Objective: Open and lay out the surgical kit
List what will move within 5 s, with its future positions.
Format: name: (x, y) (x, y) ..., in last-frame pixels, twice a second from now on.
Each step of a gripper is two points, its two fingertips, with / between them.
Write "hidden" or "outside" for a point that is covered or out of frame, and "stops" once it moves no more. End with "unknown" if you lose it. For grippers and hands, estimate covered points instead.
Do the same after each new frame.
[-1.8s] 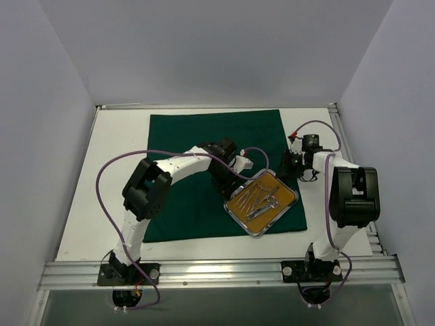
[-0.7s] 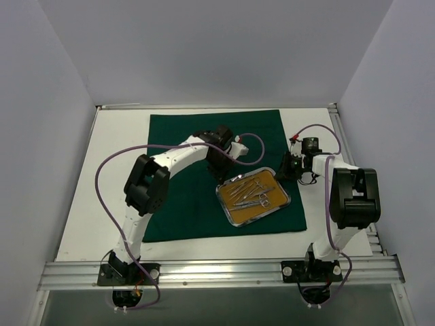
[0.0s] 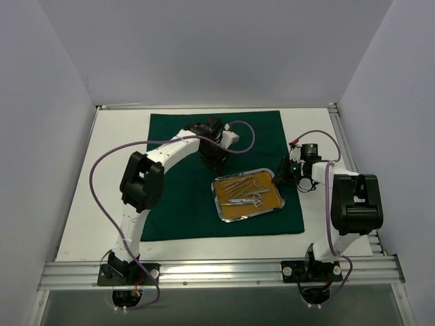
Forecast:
steel tray with orange liner: (248, 195) (245, 194) (244, 195) (243, 195) (242, 191) (243, 178) (245, 163) (244, 157) (243, 151) (243, 142) (243, 135)
green surgical cloth: (220, 174) (219, 174) (219, 174) (219, 174) (219, 174) (219, 174) (219, 169) (220, 168) (219, 165) stops
steel surgical scissors: (245, 201) (241, 201) (239, 200) (239, 200) (238, 197) (238, 184) (240, 167) (240, 162) (239, 156) (239, 147) (240, 141)
flat steel tweezers: (258, 192) (255, 194) (254, 195) (254, 195) (253, 192) (253, 179) (254, 163) (254, 157) (252, 150) (251, 141) (251, 134)
left gripper: (214, 173)/(220, 172) (211, 182)/(216, 181) (210, 189)/(214, 189) (211, 192)/(214, 191) (210, 187)/(213, 187) (211, 174)/(214, 174) (213, 161)/(216, 160) (206, 161)/(213, 159) (185, 173)/(194, 173) (174, 180)/(183, 181) (174, 180)/(183, 181)
right gripper: (272, 181)/(275, 183) (272, 185)/(274, 187) (272, 188)/(274, 190) (272, 188)/(274, 190) (271, 185)/(273, 187) (271, 171)/(273, 174) (271, 156)/(273, 158) (270, 149)/(272, 151) (268, 142)/(270, 144) (267, 131)/(269, 133) (266, 123)/(268, 125)

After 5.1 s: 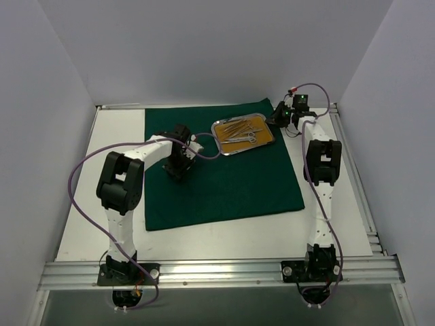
steel tray with orange liner: (243, 134) (245, 132) (245, 132) (245, 133) (244, 133) (244, 143) (243, 149) stops
green surgical cloth: (217, 163) (217, 163) (217, 163) (217, 163) (215, 162) (215, 172) (213, 179) stops
steel surgical scissors: (241, 139) (243, 137) (243, 137) (243, 138) (242, 138) (242, 148) (241, 154) stops
flat steel tweezers: (251, 132) (252, 130) (252, 130) (252, 131) (251, 131) (253, 141) (252, 147) stops
left gripper: (174, 180)/(183, 181) (173, 180)/(182, 181) (172, 180)/(181, 181) (141, 170)/(155, 174) (148, 180)/(151, 180) (143, 187)/(148, 189) (139, 179)/(153, 184) (189, 140)/(202, 143) (206, 152)/(215, 154) (212, 153)/(216, 153) (213, 148)/(216, 148)
right gripper: (266, 121)/(268, 123) (273, 118)/(278, 122) (280, 124)/(287, 128) (288, 161)/(294, 166) (287, 171)/(289, 173) (288, 179)/(291, 181) (285, 172)/(294, 177) (273, 133)/(280, 137) (266, 133)/(272, 136) (265, 137)/(269, 139) (267, 137)/(270, 139)

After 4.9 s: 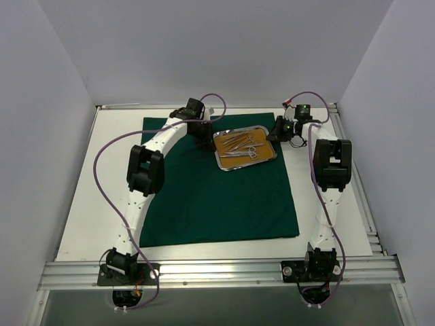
steel tray with orange liner: (245, 148) (247, 141) (246, 139) stops
steel surgical scissors: (241, 153) (243, 146) (241, 144) stops
left gripper: (212, 149)/(215, 149) (215, 141)/(218, 140) (215, 138)/(217, 137) (212, 134)/(216, 134) (205, 130)/(213, 130) (188, 130)/(201, 130) (163, 152)/(177, 153) (146, 168)/(160, 169) (146, 167)/(160, 169) (145, 166)/(159, 168) (142, 160)/(156, 162)
right gripper: (266, 138)/(269, 140) (270, 135)/(273, 137) (270, 134)/(272, 136) (271, 132)/(274, 135) (275, 128)/(281, 132) (277, 128)/(284, 133) (275, 135)/(281, 139) (274, 139)/(279, 142) (274, 137)/(279, 140) (271, 136)/(276, 138) (255, 138)/(260, 141)

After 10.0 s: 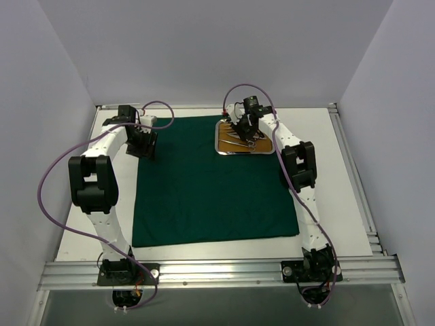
steel surgical scissors: (243, 137) (243, 137) (245, 135) (245, 133) (245, 134) (247, 133) (247, 132) (248, 132) (249, 130) (223, 121) (202, 124)
left gripper: (140, 157)/(154, 160) (140, 157)/(154, 160) (140, 157)/(154, 160) (140, 158)/(154, 160) (140, 158)/(154, 160) (140, 158)/(154, 160) (140, 158)/(154, 161) (140, 158)/(154, 161) (140, 158)/(154, 161) (154, 144)/(165, 145) (173, 140)/(180, 138)
right gripper: (243, 139)/(246, 141) (243, 139)/(247, 141) (245, 140)/(248, 142) (245, 132)/(249, 133) (245, 137)/(249, 138) (245, 137)/(249, 139) (247, 137)/(249, 137) (247, 135)/(249, 136) (247, 133)/(250, 134) (222, 125)/(224, 127) (201, 127)/(203, 130)

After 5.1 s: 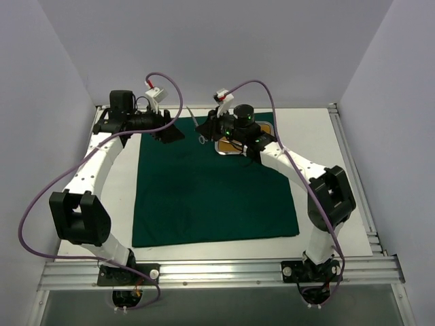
steel surgical scissors: (196, 125) (186, 128) (185, 129) (182, 132) (171, 153) (163, 165) (160, 166) (158, 166) (160, 166) (165, 169) (168, 182)
left gripper: (178, 140)/(184, 137) (183, 135)/(189, 132) (183, 132)/(187, 129) (181, 132)/(184, 130) (169, 152)/(172, 150) (161, 163)/(164, 163) (158, 165)/(161, 164) (156, 166)/(159, 165) (156, 166)/(160, 165) (149, 166)/(165, 159) (139, 157)/(154, 153)
right gripper: (196, 128)/(198, 131) (186, 130)/(188, 133) (184, 132)/(187, 135) (182, 135)/(186, 139) (184, 147)/(199, 156) (179, 160)/(191, 171) (166, 168)/(174, 182) (157, 173)/(162, 189) (158, 172)/(164, 185) (165, 173)/(169, 183) (167, 186)/(169, 190)

